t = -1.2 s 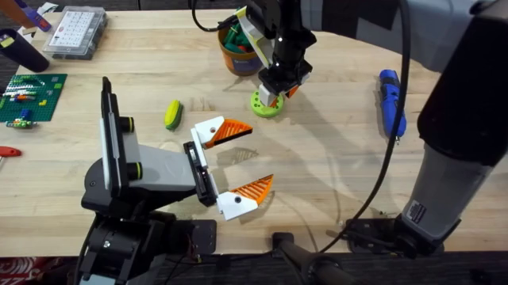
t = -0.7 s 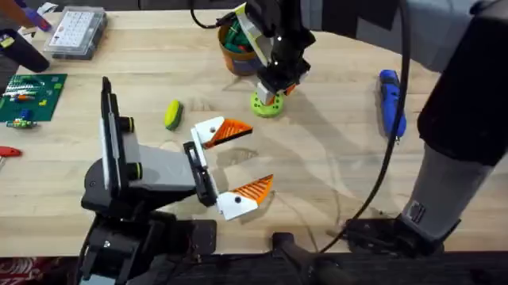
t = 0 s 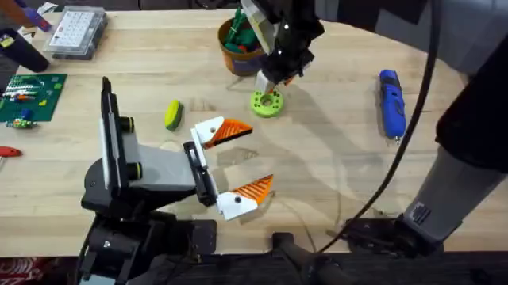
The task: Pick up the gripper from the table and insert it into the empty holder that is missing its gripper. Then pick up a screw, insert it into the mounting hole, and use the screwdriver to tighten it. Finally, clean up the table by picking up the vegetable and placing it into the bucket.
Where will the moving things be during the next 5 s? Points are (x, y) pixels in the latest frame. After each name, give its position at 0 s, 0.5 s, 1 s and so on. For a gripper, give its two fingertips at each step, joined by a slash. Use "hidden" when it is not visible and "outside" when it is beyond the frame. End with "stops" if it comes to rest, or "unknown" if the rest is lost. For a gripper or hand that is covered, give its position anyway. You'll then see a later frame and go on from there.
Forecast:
right gripper: (269, 94)/(285, 85) (268, 93)/(283, 84) (268, 94)/(283, 85) (266, 99)/(282, 89) (267, 102)/(282, 92) stops

